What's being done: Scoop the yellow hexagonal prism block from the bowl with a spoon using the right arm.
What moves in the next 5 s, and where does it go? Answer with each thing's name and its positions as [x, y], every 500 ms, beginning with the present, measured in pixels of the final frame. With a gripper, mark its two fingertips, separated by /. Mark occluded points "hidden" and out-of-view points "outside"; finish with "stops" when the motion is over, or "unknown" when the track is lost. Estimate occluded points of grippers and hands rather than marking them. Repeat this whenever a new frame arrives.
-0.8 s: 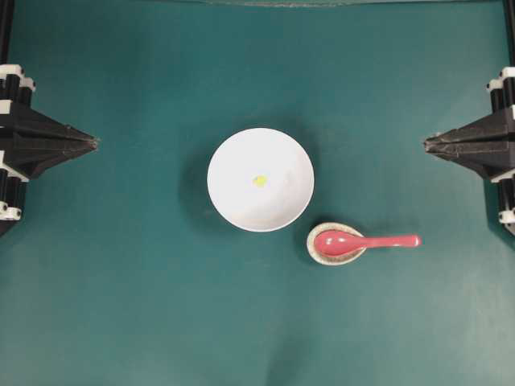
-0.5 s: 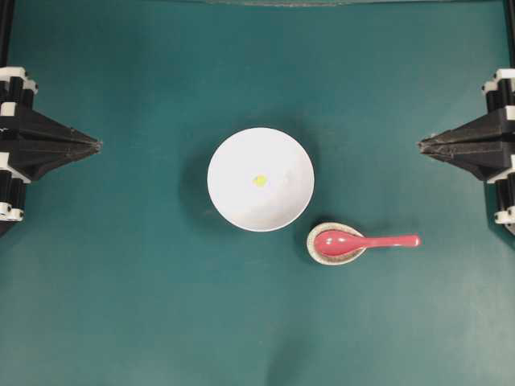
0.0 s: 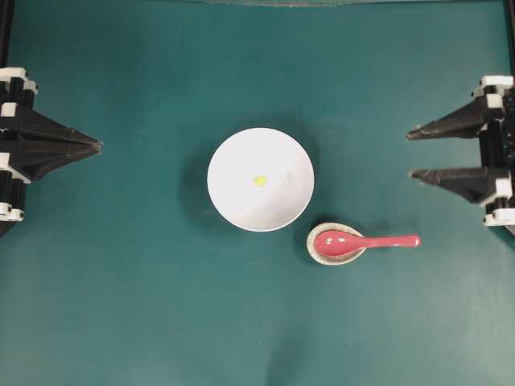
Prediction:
red spoon: [365, 242] [365, 242] [365, 242] [365, 242] [365, 242] [365, 242] [365, 242] [365, 242] [365, 243] [365, 244] [362, 230]
robot's right gripper: [419, 188]/[414, 124] [390, 211]/[384, 155] [382, 249]/[374, 199] [382, 260]/[379, 211] [383, 265]/[380, 218] [383, 264]/[380, 219] [380, 267]/[377, 223] [379, 265]/[377, 220] [379, 260]/[377, 225] [380, 257]/[378, 229] [381, 248]/[378, 217]

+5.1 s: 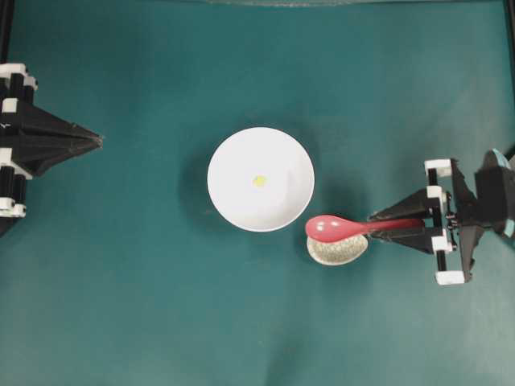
red spoon: [362, 228] [343, 193] [318, 183] [300, 178] [296, 178] [287, 177] [274, 175] [265, 171] [257, 166] [259, 168] [262, 170]
yellow hexagonal block: [260, 181] [260, 181] [260, 181] [260, 181] [260, 181] [253, 179] [243, 175] [235, 171] [227, 168] [227, 169] [226, 172]
robot's right gripper: [379, 243]/[376, 213] [356, 206]/[356, 177] [333, 186]/[334, 159] [310, 185]/[312, 158] [306, 184]/[308, 158] [300, 186]/[303, 160] [284, 182]/[287, 156] [272, 175]/[275, 149] [264, 172]/[268, 145] [267, 176]/[271, 149] [268, 180]/[271, 153]

